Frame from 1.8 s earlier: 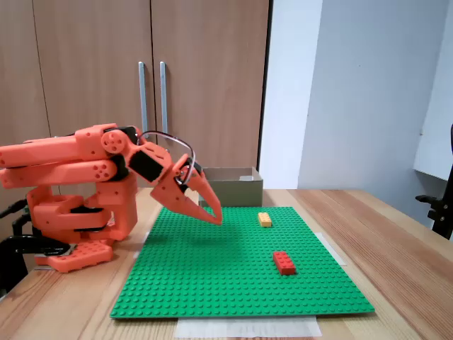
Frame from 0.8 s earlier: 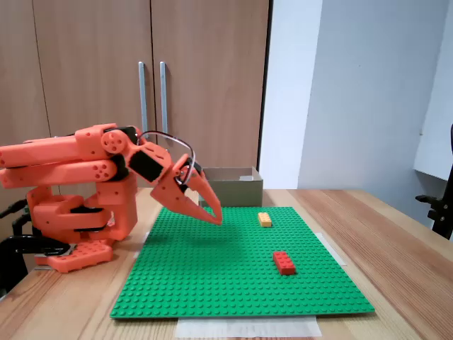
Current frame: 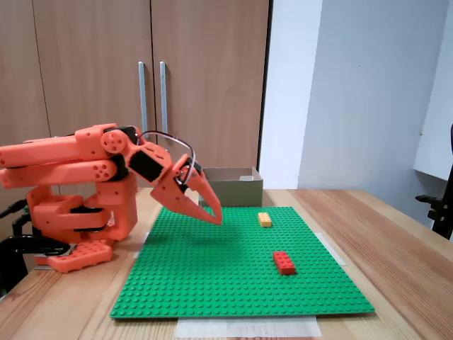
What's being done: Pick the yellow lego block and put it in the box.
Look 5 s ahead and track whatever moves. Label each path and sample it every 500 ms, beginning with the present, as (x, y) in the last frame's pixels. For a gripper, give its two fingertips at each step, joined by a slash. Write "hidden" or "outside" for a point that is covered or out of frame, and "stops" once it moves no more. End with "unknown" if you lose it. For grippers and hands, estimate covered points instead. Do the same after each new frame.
gripper: (214, 236)/(214, 236) (214, 236)/(214, 236) (214, 236)/(214, 236) (214, 236)/(214, 236) (214, 236)/(214, 236) (214, 236)/(214, 236) (214, 235)/(214, 235) (206, 228)/(206, 228) (209, 205)/(210, 205) (235, 186)/(247, 182) (252, 193)/(269, 190)

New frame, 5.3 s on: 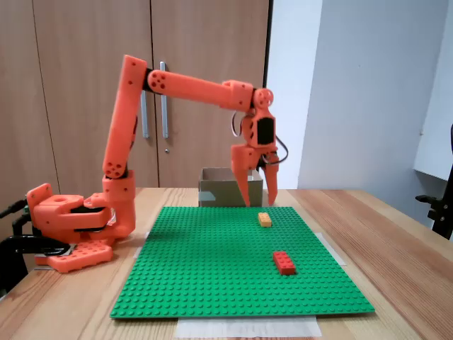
yellow lego block: (265, 220) (265, 220) (265, 220) (264, 220) (264, 213) (257, 188) (246, 155) (229, 136) (227, 138) (233, 153) (233, 172)
gripper: (251, 207)/(271, 205) (253, 218)/(273, 219) (257, 223)/(278, 224) (258, 223)/(271, 223) (258, 222)/(266, 221) (259, 195)/(267, 193) (244, 159)/(251, 155) (223, 141)/(229, 137) (224, 135)/(229, 131) (228, 156)/(233, 153) (228, 178)/(232, 176)

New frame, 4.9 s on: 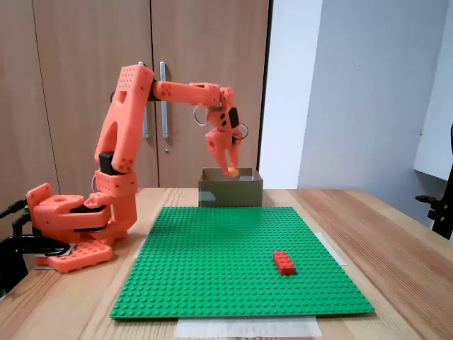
gripper: (227, 174)/(232, 172) (222, 192)/(227, 189) (226, 194)/(230, 191) (224, 196)/(230, 192) (237, 172)/(242, 166) (251, 131)/(251, 131) (286, 89)/(286, 89) (277, 136)/(277, 135) (246, 184)/(246, 184) (224, 221)/(224, 221) (214, 235)/(214, 235)

